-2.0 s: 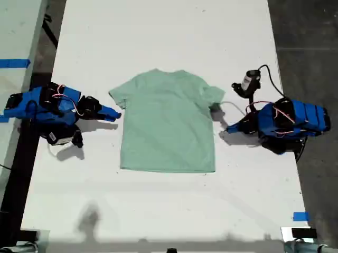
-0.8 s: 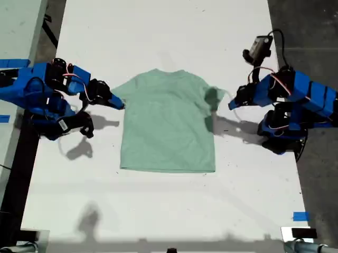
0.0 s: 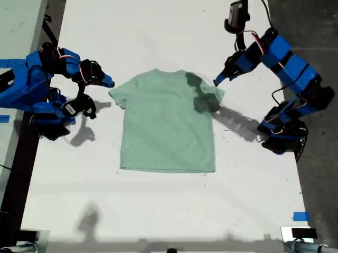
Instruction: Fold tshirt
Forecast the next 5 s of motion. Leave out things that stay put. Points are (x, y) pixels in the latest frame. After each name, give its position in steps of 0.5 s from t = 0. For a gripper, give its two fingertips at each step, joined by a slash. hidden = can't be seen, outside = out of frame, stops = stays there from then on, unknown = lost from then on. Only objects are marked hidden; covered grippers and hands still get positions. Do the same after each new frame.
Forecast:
mint green t-shirt: (168, 120) (168, 120) (168, 120) (176, 116) (177, 117) (173, 118) (171, 119) stops
robot's left gripper: (111, 85)/(111, 85) (114, 85)/(115, 85) (118, 87)/(118, 87) (120, 87)/(120, 87) (120, 87)/(120, 87) (120, 88)/(120, 88) (121, 89)/(123, 88) (121, 90)/(128, 88) (115, 82)/(126, 80) (114, 79)/(126, 78) (121, 84)/(133, 84)
robot's right gripper: (230, 78)/(220, 81) (228, 82)/(216, 87) (227, 94)/(215, 99) (224, 91)/(223, 91) (216, 87)/(216, 88) (193, 92)/(193, 92) (183, 103)/(173, 109) (206, 85)/(197, 90) (217, 91)/(210, 95) (220, 92)/(213, 96) (222, 93)/(215, 96)

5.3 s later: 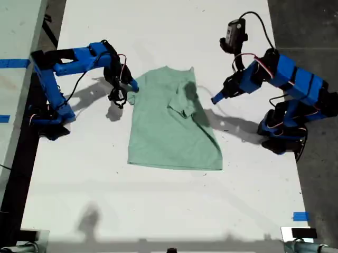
mint green t-shirt: (170, 119) (159, 115) (154, 112) (156, 112) (157, 113) stops
robot's left gripper: (121, 90)/(133, 90) (114, 85)/(115, 85) (126, 78)/(127, 78) (150, 84)/(151, 84) (142, 75)/(159, 74) (124, 104)/(132, 104) (120, 110)/(127, 110) (119, 112)/(124, 111) stops
robot's right gripper: (225, 95)/(218, 98) (227, 97)/(220, 100) (226, 97)/(219, 100) (227, 99)/(219, 102) (226, 101)/(219, 104) (216, 113)/(210, 117) (209, 124)/(201, 130) (208, 130)/(200, 136) (207, 131)/(206, 131) (205, 129)/(205, 129) (189, 134)/(189, 134)

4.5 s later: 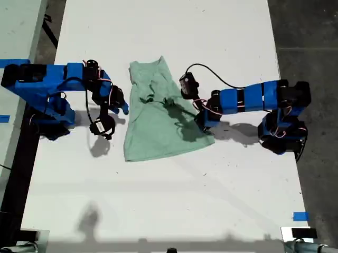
mint green t-shirt: (162, 112) (159, 112) (157, 112) (156, 112) (156, 112) (156, 112) (152, 112) (150, 112) (153, 111) stops
robot's left gripper: (119, 113)/(123, 113) (119, 114)/(123, 114) (119, 115)/(124, 115) (119, 121)/(123, 121) (120, 128)/(136, 129) (121, 131)/(131, 132) (114, 130)/(114, 130) (125, 127)/(125, 127) (139, 128)/(144, 128) (131, 123)/(145, 125) (118, 133)/(130, 135)
robot's right gripper: (205, 129)/(204, 129) (187, 134)/(186, 135) (183, 139)/(173, 145) (191, 129)/(181, 135) (191, 128)/(183, 134) (192, 129)/(183, 135) (191, 130)/(183, 135) (191, 130)/(183, 135) (191, 131)/(184, 136) (192, 131)/(184, 136) (192, 132)/(180, 140)

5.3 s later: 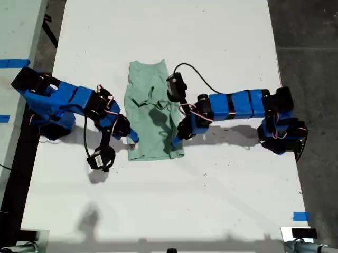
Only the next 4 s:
mint green t-shirt: (153, 111) (153, 111) (153, 111) (155, 116) (156, 124) (158, 123) (159, 110) (161, 104) (161, 103)
robot's left gripper: (121, 140)/(132, 142) (124, 151)/(135, 153) (131, 156)/(136, 158) (133, 157)/(134, 158) (139, 177)/(140, 178) (137, 136)/(138, 136) (142, 95)/(143, 96) (98, 45)/(108, 40) (112, 101)/(114, 99)
robot's right gripper: (188, 136)/(176, 144) (186, 142)/(174, 150) (182, 145)/(173, 151) (179, 149)/(179, 150) (191, 166)/(191, 166) (174, 126)/(173, 127) (172, 98)/(170, 99) (213, 58)/(202, 58) (225, 106)/(217, 107)

